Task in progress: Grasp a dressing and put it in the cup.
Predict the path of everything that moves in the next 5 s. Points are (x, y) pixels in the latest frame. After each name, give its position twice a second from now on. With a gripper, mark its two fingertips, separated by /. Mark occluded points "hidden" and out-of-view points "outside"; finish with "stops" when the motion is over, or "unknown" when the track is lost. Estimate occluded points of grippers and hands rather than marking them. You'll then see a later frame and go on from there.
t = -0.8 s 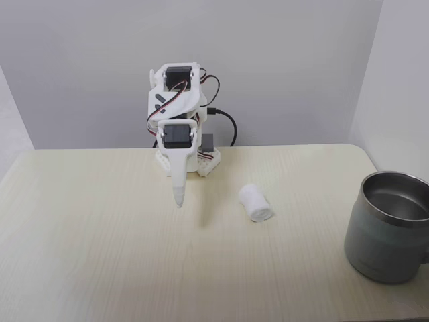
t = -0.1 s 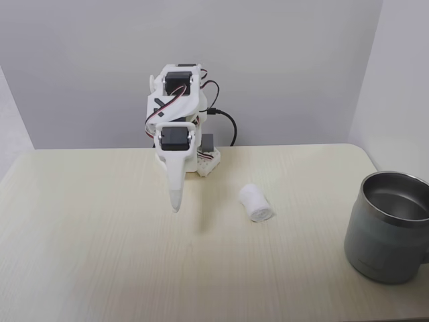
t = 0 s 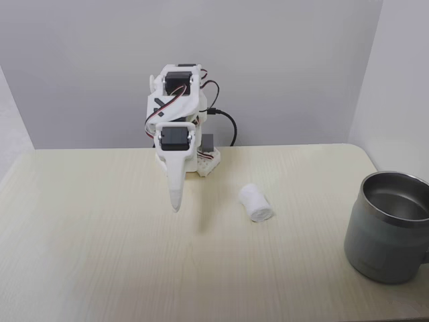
white gauze roll: (255, 203) (255, 203) (255, 203) (255, 203) (255, 203) (253, 204) (261, 178) (286, 109) (353, 132) (385, 170) (392, 212)
white robot gripper: (176, 209)/(176, 212) (194, 152)/(195, 149) (214, 143)/(255, 137) (227, 177)/(273, 167) (237, 203)/(282, 190) (241, 210)/(264, 201) (253, 185)/(273, 178) (279, 120)/(298, 107) (346, 138)/(368, 127) (378, 172)/(402, 170) (384, 181)/(425, 165)

